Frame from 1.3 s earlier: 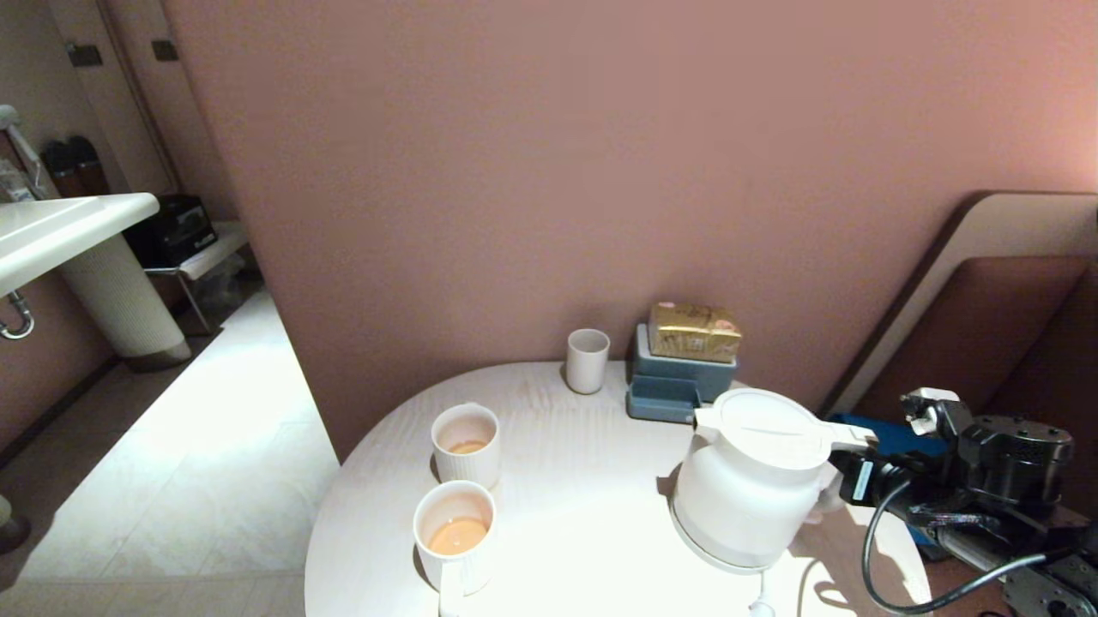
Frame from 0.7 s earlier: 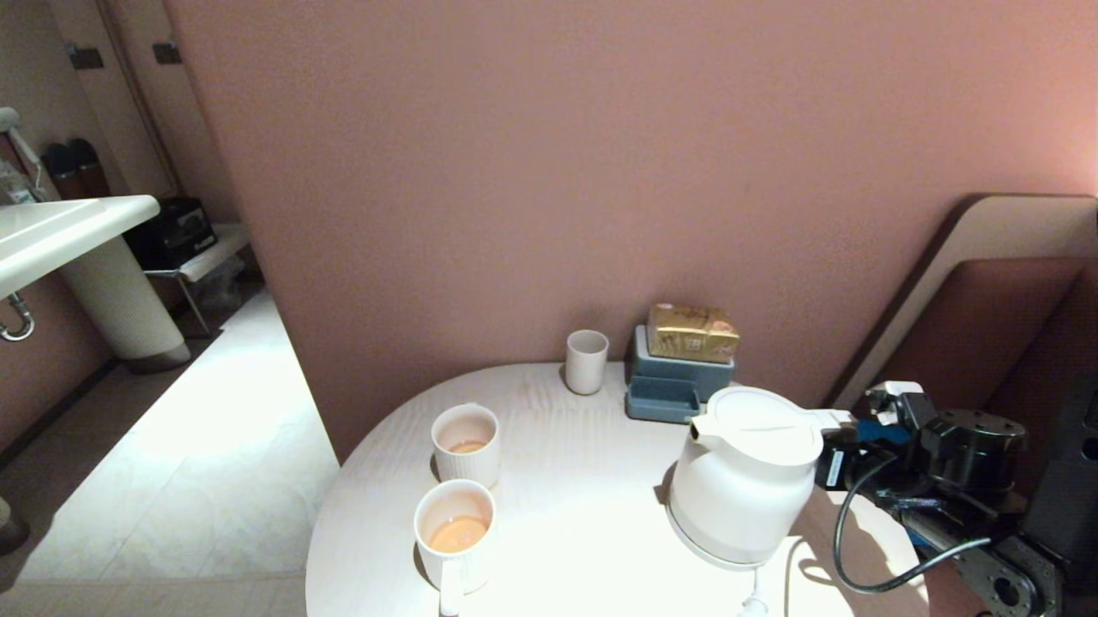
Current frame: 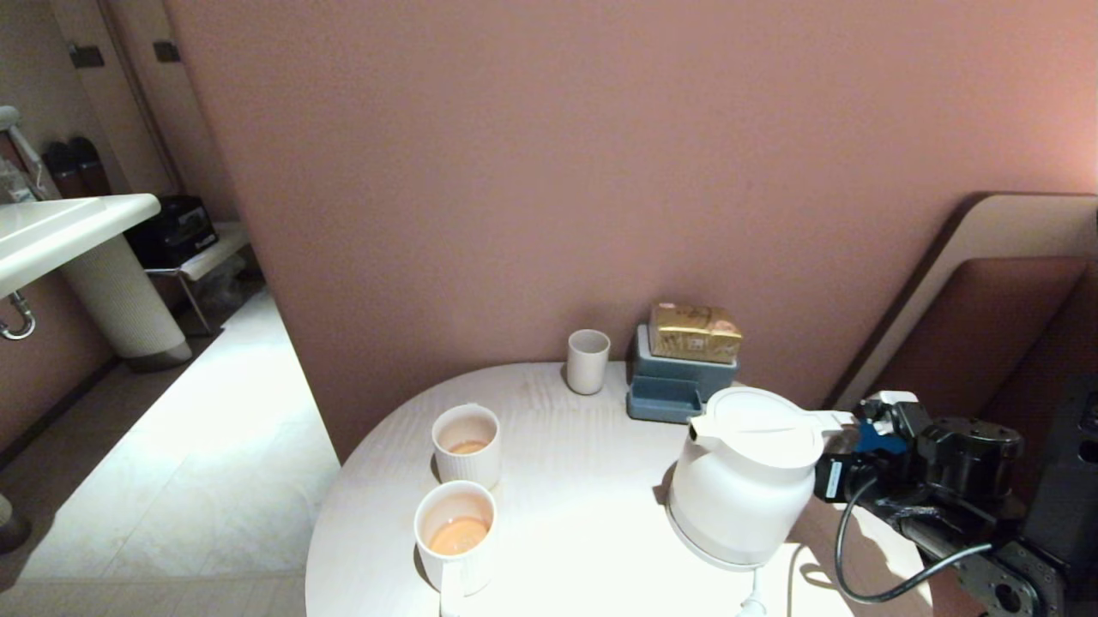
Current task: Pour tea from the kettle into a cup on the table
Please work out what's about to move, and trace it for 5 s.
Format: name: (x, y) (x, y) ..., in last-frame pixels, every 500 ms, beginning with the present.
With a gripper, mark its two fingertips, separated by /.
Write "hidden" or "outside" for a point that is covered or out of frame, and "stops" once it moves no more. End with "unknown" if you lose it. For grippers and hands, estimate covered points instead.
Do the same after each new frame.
robot's right gripper: (791, 441)/(822, 441) (788, 450)/(841, 450) (795, 469)/(859, 469) (804, 496)/(874, 494) (827, 491)/(905, 489) (900, 455)/(1005, 452) (1014, 480)/outside outside outside outside outside

